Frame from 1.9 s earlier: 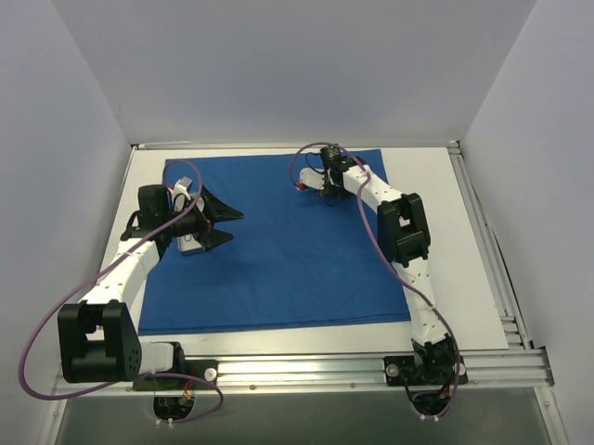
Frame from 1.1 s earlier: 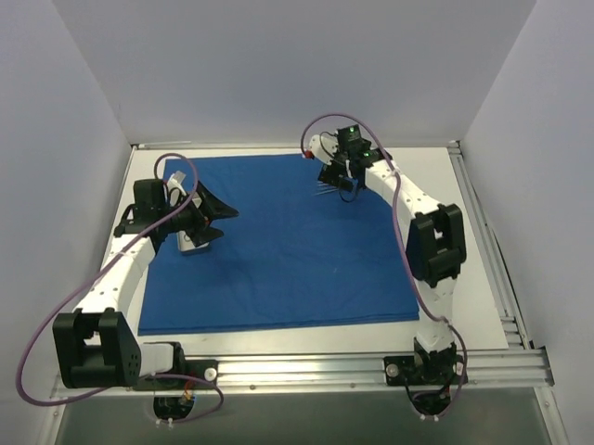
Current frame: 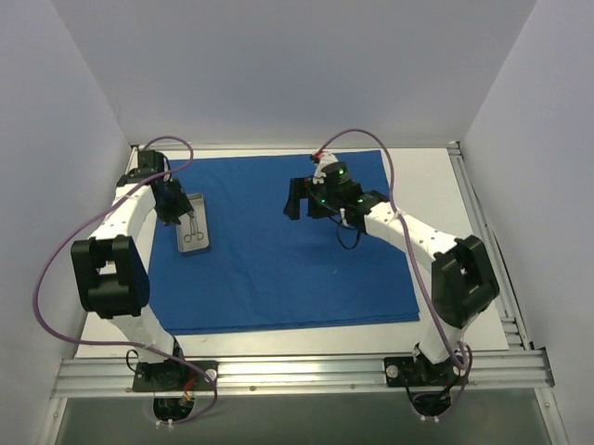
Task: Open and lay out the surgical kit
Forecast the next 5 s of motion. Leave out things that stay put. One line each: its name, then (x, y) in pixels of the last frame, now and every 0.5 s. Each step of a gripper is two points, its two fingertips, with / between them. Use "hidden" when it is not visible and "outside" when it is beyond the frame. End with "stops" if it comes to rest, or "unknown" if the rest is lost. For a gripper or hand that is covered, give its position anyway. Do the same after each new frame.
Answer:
robot's right gripper: (286, 209)/(313, 205) (311, 186)/(338, 180) (313, 191)/(340, 184) (314, 194)/(342, 187) stops

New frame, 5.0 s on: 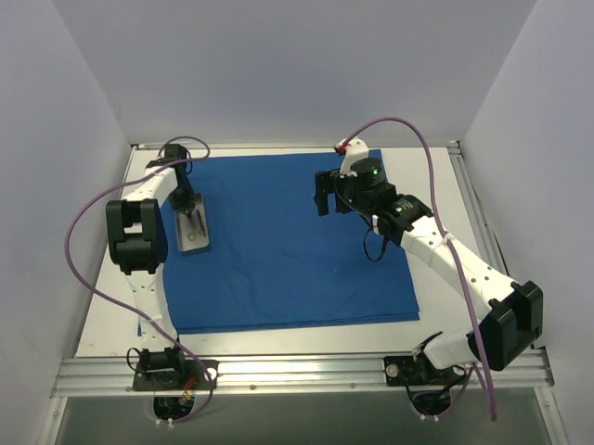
ring-handled steel forceps: (194, 227) (197, 230) (197, 230) (197, 230) (197, 229) (195, 229) (193, 218) (219, 200) (233, 197) (239, 202) (241, 199)
robot's left gripper: (189, 215)/(189, 214) (191, 214)/(191, 214) (181, 211)/(193, 207) (190, 228)/(201, 225) (192, 232)/(203, 229) (196, 230)/(199, 229) (186, 217)/(189, 216) (216, 197)/(219, 196) (236, 201)/(238, 199) (238, 203)/(240, 201) (241, 203)/(243, 202)
robot's right gripper: (315, 198)/(343, 189) (313, 199)/(341, 190) (308, 203)/(336, 194) (308, 203)/(336, 194) (309, 202)/(337, 194) (310, 201)/(338, 193) (309, 201)/(337, 194) (280, 215)/(299, 206) (244, 234)/(260, 223) (242, 226)/(256, 217) (243, 219)/(243, 219)

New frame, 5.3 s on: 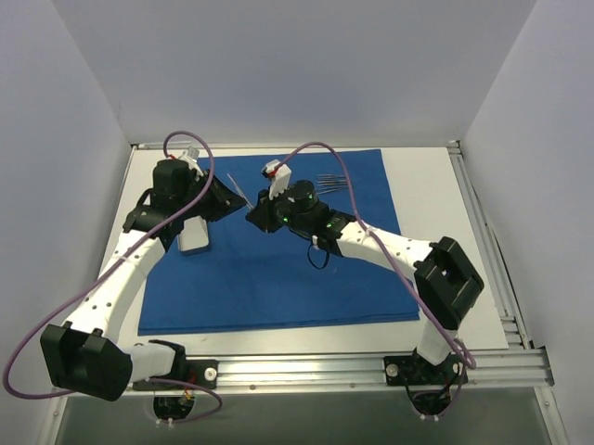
ring-handled steel forceps: (244, 197) (263, 209) (271, 235) (270, 236) (266, 235) (261, 223) (255, 225) (255, 225) hidden (340, 201) (338, 205)
robot's left gripper: (241, 204)/(245, 200) (223, 205)/(238, 198) (238, 219)/(247, 220) (246, 224)/(249, 225) (249, 222)/(249, 223) (243, 209)/(243, 209) (241, 213)/(241, 213) (224, 217)/(240, 205) (215, 222)/(233, 209) (219, 225)/(236, 213) (220, 223)/(237, 211)
robot's right gripper: (248, 216)/(248, 216) (268, 228)/(268, 228) (275, 253)/(275, 252) (275, 255)/(275, 255) (273, 255)/(273, 254) (265, 232)/(274, 220) (250, 235)/(254, 228) (264, 226)/(265, 224) (337, 198)/(338, 195) (341, 202)/(341, 200) (341, 206)/(341, 204)

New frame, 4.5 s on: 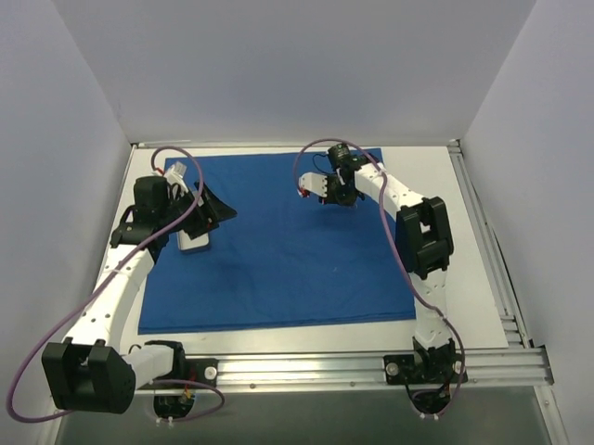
robot's left gripper: (218, 225)/(236, 213) (220, 224)/(237, 211) (221, 223)/(238, 210) (222, 223)/(238, 211) (218, 225)/(236, 211) (203, 223)/(225, 209) (192, 225)/(210, 214) (193, 224)/(202, 219) (193, 233)/(200, 228) (198, 234)/(206, 228) (204, 232)/(204, 232)
robot's right gripper: (340, 203)/(340, 201) (341, 206)/(341, 204) (339, 205)/(339, 203) (338, 206)/(338, 201) (335, 205)/(336, 190) (320, 182)/(341, 160) (314, 191)/(339, 187) (320, 192)/(340, 189) (327, 191)/(349, 187) (327, 195)/(347, 191) (325, 196)/(345, 192)

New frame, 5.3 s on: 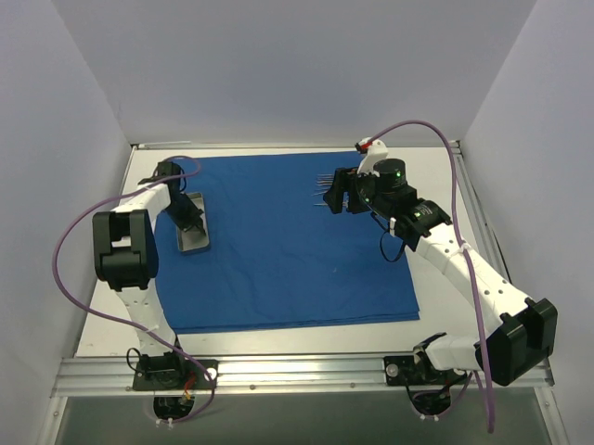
thin steel tweezers: (203, 223) (202, 225) (197, 227) (187, 229) (187, 230) (187, 230) (187, 230) (188, 230) (191, 231) stops
robot's left gripper: (203, 230)/(203, 230) (199, 213)/(199, 213) (204, 217)/(204, 217) (195, 220)/(195, 220) (181, 214)/(190, 207) (181, 225)/(191, 219) (182, 232)/(194, 227) (184, 235)/(196, 231) (188, 236)/(196, 233) (195, 237)/(200, 235) (197, 236)/(197, 236)

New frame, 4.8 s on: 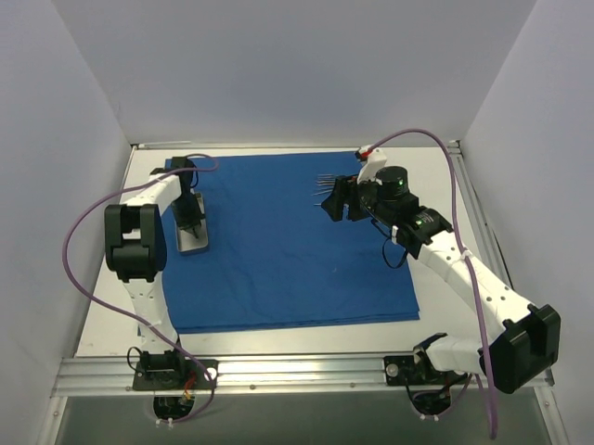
robot's left gripper: (197, 236)/(197, 236) (195, 229)/(195, 229) (195, 229)/(200, 227) (193, 241)/(202, 237) (197, 239)/(197, 239) (193, 232)/(193, 232) (192, 225)/(192, 225) (194, 236)/(200, 233) (189, 238)/(195, 236) stops
robot's right gripper: (323, 204)/(340, 199) (322, 205)/(339, 200) (318, 209)/(335, 204) (318, 209)/(335, 204) (319, 208)/(336, 204) (319, 207)/(335, 203) (316, 209)/(331, 205) (312, 209)/(327, 205) stops

